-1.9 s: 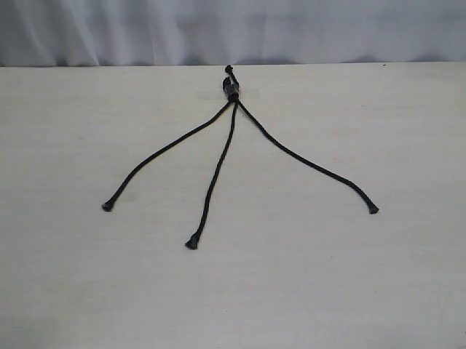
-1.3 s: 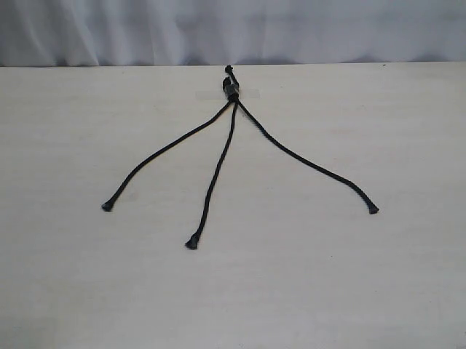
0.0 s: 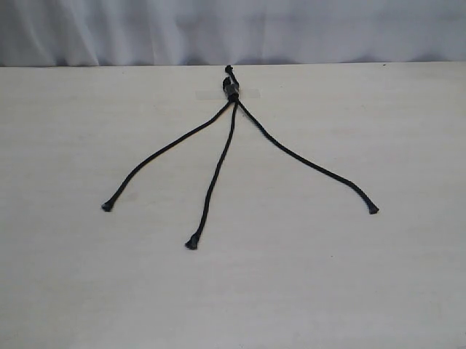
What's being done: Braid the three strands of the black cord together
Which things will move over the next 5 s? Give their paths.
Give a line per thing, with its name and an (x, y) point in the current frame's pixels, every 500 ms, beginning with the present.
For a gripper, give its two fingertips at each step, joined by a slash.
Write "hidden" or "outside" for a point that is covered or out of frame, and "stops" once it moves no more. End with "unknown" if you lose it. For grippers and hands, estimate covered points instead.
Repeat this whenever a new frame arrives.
black three-strand cord: (233, 154) (233, 154) (233, 154) (233, 154) (233, 154) (233, 154) (237, 151) (240, 145) (241, 146) (244, 148) (246, 151)
robot's left gripper: outside outside (49, 143)/(50, 143) (81, 151)/(81, 151) (79, 162)/(79, 162) (83, 155)/(83, 155) (87, 159)/(88, 160) (110, 187)/(130, 197) (129, 196)/(130, 197) (171, 229)/(172, 230) (187, 242)/(197, 247)
robot's right gripper: outside outside (411, 168)/(414, 169) (257, 209)/(260, 209) (186, 222)/(208, 217) (192, 228)/(211, 224) (237, 198)/(240, 197) (256, 179)/(259, 179) (251, 178)/(254, 178) (233, 145)/(236, 145) (210, 141)/(213, 141)

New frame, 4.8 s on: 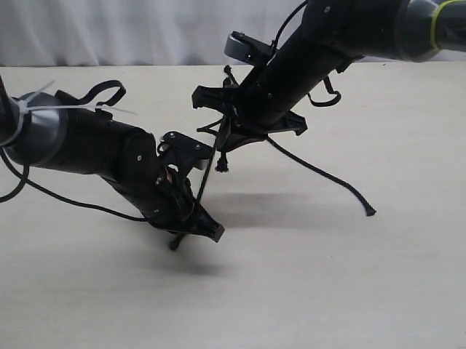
black three-strand cord: (246, 150) (246, 153) (244, 160) (244, 160) (244, 160) (243, 160) (241, 160) (238, 159) (248, 155) (258, 150) (250, 157)
robot's left gripper: (192, 237)/(192, 237) (165, 263)/(187, 277) (107, 210)/(131, 229) (114, 196)/(140, 212) (103, 186)/(130, 202) (104, 185)/(131, 201) (88, 158)/(117, 174) (84, 155)/(113, 171) (88, 152)/(117, 168) (94, 148)/(123, 164) (104, 142)/(133, 157)
robot's right gripper: (217, 147)/(220, 147) (206, 130)/(210, 131) (164, 166)/(191, 172) (202, 178)/(229, 179) (200, 205)/(227, 204) (203, 223)/(207, 222) (155, 217)/(161, 217) (176, 209)/(201, 207) (223, 208)/(225, 207) (325, 149)/(328, 147) (321, 188)/(323, 187)

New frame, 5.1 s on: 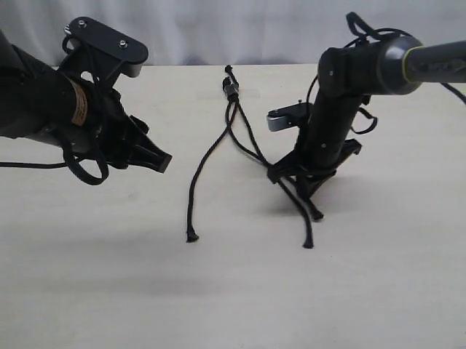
black three-strand cord: (248, 159) (232, 163) (232, 163) (232, 163) (232, 162) (236, 157) (230, 159) (224, 161) (231, 161) stops
robot's left gripper: (115, 135)/(143, 150) (118, 133)/(146, 148) (115, 141)/(147, 155) (196, 203)/(227, 227) (217, 224)/(246, 249) (243, 209)/(244, 210) (191, 179)/(192, 179) (176, 208)/(177, 208) (201, 219)/(202, 219) (187, 200)/(206, 209) (124, 132)/(134, 135)
robot's right gripper: (301, 200)/(304, 199) (248, 221)/(250, 220) (251, 197)/(273, 195) (316, 143)/(337, 149) (315, 141)/(337, 147) (313, 141)/(334, 148) (314, 146)/(335, 152) (315, 152)/(336, 158) (284, 165)/(305, 172) (258, 165)/(280, 170) (224, 193)/(248, 190)

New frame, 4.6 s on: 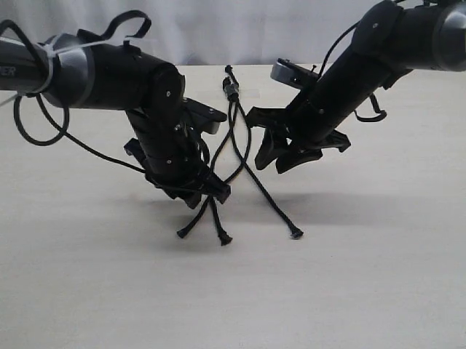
black three-strand cord: (232, 161) (235, 159) (237, 157) (240, 155) (241, 159) (242, 162) stops
robot's left gripper: (180, 194)/(199, 205) (116, 120)/(119, 121) (114, 156)/(114, 156) (182, 195)/(182, 195) (183, 195)/(183, 195) (183, 209)/(183, 209) (196, 213)/(196, 213) (193, 194)/(193, 194) (78, 155)/(79, 155) outside outside
robot's right gripper: (254, 167)/(276, 172) (218, 206)/(241, 201) (217, 237)/(227, 232) (273, 181)/(275, 179) (298, 193)/(300, 191) (263, 247)/(265, 246) (253, 260)/(256, 260) (258, 254)/(281, 249) (360, 203)/(363, 203) (463, 199)/outside outside

